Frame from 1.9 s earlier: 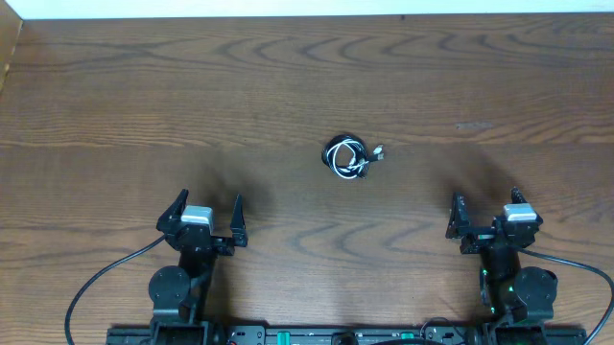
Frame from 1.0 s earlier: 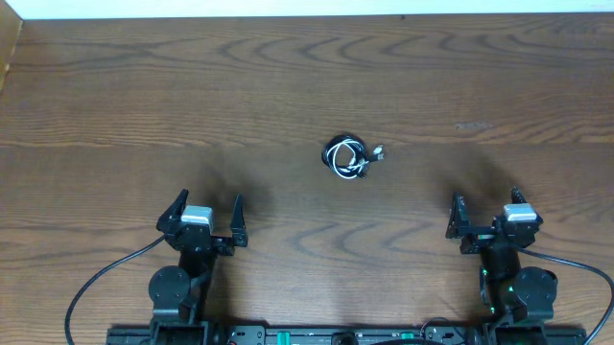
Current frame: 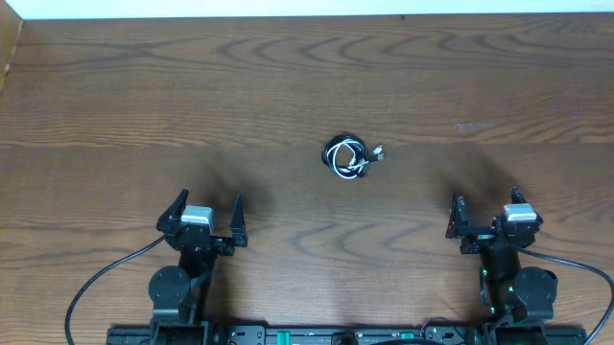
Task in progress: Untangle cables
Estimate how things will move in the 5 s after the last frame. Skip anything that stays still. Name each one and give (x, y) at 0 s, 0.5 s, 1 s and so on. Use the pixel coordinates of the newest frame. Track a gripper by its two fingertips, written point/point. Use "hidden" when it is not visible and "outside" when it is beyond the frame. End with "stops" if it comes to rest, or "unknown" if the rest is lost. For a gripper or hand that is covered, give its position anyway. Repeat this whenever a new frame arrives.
black cable: (346, 154) (346, 154) (346, 154) (346, 154) (346, 154) (346, 154) (346, 154) (349, 155) (356, 164) (366, 179) (373, 184)
white cable: (351, 160) (351, 160) (351, 160) (351, 160) (351, 160) (351, 160) (351, 160) (352, 160) (358, 167) (367, 180) (374, 184)
robot's left gripper: (190, 192)/(239, 197) (192, 197)/(239, 199) (194, 196)/(240, 194) (198, 181)/(245, 174) (206, 176)/(251, 167) (233, 129)/(279, 125) (304, 139)/(345, 146) (320, 157)/(336, 159) (326, 161)/(341, 163) (345, 177)/(347, 178) (359, 187)/(361, 187)
robot's right gripper: (456, 193)/(509, 190) (456, 192)/(510, 189) (453, 193)/(505, 191) (445, 178)/(495, 177) (438, 173)/(486, 175) (434, 172)/(480, 173) (434, 173)/(480, 174) (434, 174)/(480, 175) (433, 175)/(480, 176) (433, 178)/(479, 180) (414, 185)/(454, 186)

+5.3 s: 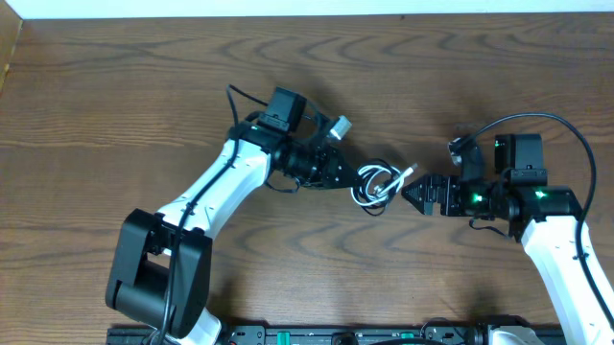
black cable: (377, 186) (375, 178) (372, 172) (368, 165) (370, 166) (372, 165) (374, 164) (375, 163) stops
white cable: (379, 185) (378, 172) (376, 166) (369, 162) (367, 160) (370, 158) (373, 157) stops
robot's left gripper: (359, 182)/(360, 182) (363, 181)/(364, 181) (365, 182)/(366, 182) (350, 171)/(351, 170) (352, 175)/(353, 174) (355, 176)/(356, 175) (356, 169)/(357, 168) (356, 169)/(356, 168) (359, 171)/(360, 170) (359, 165)/(360, 164) (359, 161)/(360, 160)
robot's right gripper: (403, 190)/(437, 193) (385, 180)/(413, 183) (371, 175)/(389, 174) (370, 201)/(398, 196) (368, 180)/(382, 171) (365, 181)/(370, 177) (361, 202)/(364, 200) (383, 177)/(391, 175) (373, 172)/(387, 164) (381, 186)/(381, 186) (382, 205)/(399, 203)

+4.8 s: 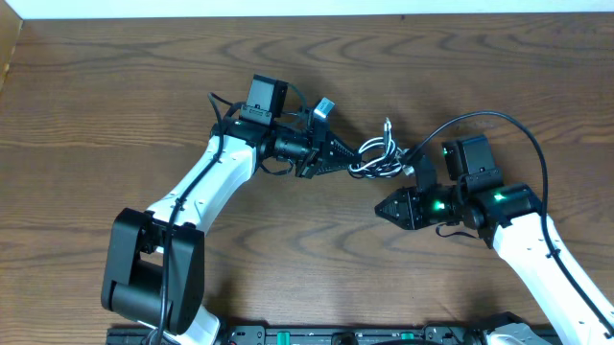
black cable: (379, 161) (378, 160) (379, 167) (382, 172) (388, 173) (390, 171) (377, 159) (362, 175) (316, 205) (320, 208) (324, 221)
white cable: (378, 155) (373, 157) (379, 165) (385, 169) (389, 169) (389, 167) (376, 159) (362, 171) (318, 210) (320, 214) (330, 226)
robot's left gripper: (359, 161)/(360, 160) (358, 163)/(359, 162) (359, 163)/(360, 162) (358, 160)/(359, 159) (369, 170)/(370, 169) (373, 169)/(374, 168) (359, 156)/(360, 155) (350, 173)/(351, 172) (291, 190)/(328, 181) (280, 204)/(313, 199) (298, 232)/(329, 225)
robot's right gripper: (377, 210)/(384, 209) (380, 176)/(400, 173) (398, 180)/(398, 180) (397, 198)/(427, 201) (383, 167)/(395, 167) (409, 196)/(409, 196) (408, 200)/(444, 209) (384, 180)/(406, 182) (398, 188)/(425, 191) stops

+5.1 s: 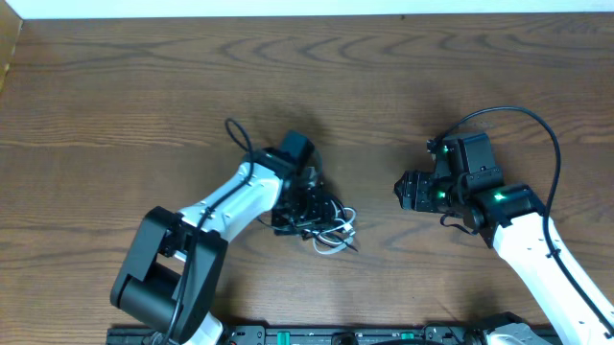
black cable: (324, 222) (336, 221) (341, 219) (341, 218) (339, 211) (340, 201) (357, 200) (375, 198) (365, 203) (362, 203) (364, 197)
white cable: (331, 227) (340, 229) (347, 225) (350, 223) (348, 213) (349, 201) (370, 203) (391, 204) (384, 205) stops
robot's left gripper: (303, 232)/(334, 226) (318, 207)/(346, 206) (313, 207)/(343, 210) (321, 207)/(344, 210) (337, 203)/(338, 203) (351, 189)/(352, 189) (380, 182)/(381, 183) (370, 189)/(371, 189) (369, 188)/(370, 188) (367, 193)/(377, 197) (316, 174)/(342, 176)
robot's right gripper: (396, 187)/(427, 191) (394, 187)/(426, 191) (393, 188)/(425, 191) (393, 188)/(425, 191) (393, 189)/(426, 193) (386, 186)/(423, 189) (401, 185)/(411, 186) (399, 174)/(411, 175) (384, 182)/(407, 178) (399, 184)/(399, 184) (423, 172)/(423, 172)

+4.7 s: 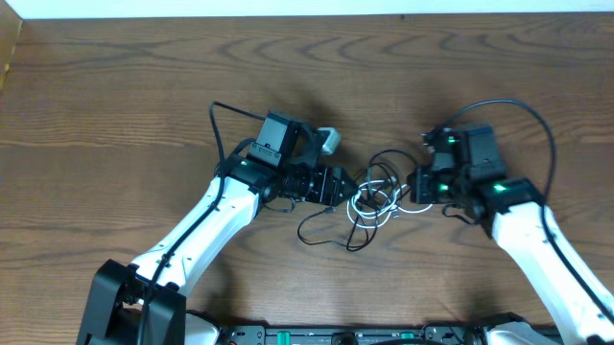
black cable: (364, 201) (365, 194) (368, 194) (376, 198) (383, 202) (388, 205) (388, 205) (383, 207) (374, 204) (372, 190) (373, 176)
white cable: (377, 204) (386, 203) (388, 203) (391, 203) (395, 202) (397, 202) (397, 202) (394, 205) (386, 204) (383, 195) (390, 185)
robot's left gripper: (334, 187)/(357, 190) (317, 177)/(344, 178) (345, 195)/(369, 194) (357, 202)/(382, 205) (345, 189)/(374, 193) (343, 186)/(372, 190) (349, 187)/(381, 186) (366, 196)/(378, 197) (362, 171)/(363, 171) (389, 169)/(391, 169) (383, 154)/(384, 155)
robot's right gripper: (410, 179)/(410, 179) (405, 175)/(405, 175) (398, 173)/(398, 173) (386, 165)/(386, 165) (407, 180)/(407, 180) (463, 199)/(484, 212) (441, 192)/(464, 204) (439, 192)/(461, 204) (422, 183)/(447, 192) (397, 174)/(422, 176) (412, 177)/(412, 177)

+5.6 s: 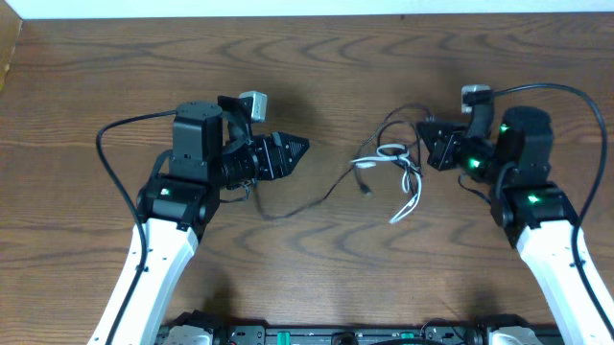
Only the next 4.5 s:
black cable: (375, 160) (389, 152) (389, 169) (390, 186) (390, 186) (390, 186) (390, 186) (366, 174) (309, 155) (256, 143)
white cable: (398, 174) (393, 188) (387, 196) (382, 198) (382, 198) (382, 198) (382, 198) (362, 192) (286, 168) (201, 143)
robot's left gripper: (288, 145)/(307, 143) (296, 156)/(315, 152) (311, 154)/(335, 154) (297, 170)/(323, 168) (335, 165)/(361, 165) (357, 188)/(379, 172) (355, 173)/(369, 159) (342, 166)/(343, 166) (266, 100)/(267, 99) (314, 94)/(315, 94)
robot's right gripper: (418, 124)/(418, 124) (407, 110)/(407, 110) (415, 123)/(415, 123) (468, 163)/(491, 176) (429, 178)/(451, 187) (427, 180)/(450, 188) (426, 183)/(450, 192) (421, 183)/(452, 194) (423, 182)/(457, 193) (393, 171)/(426, 172)

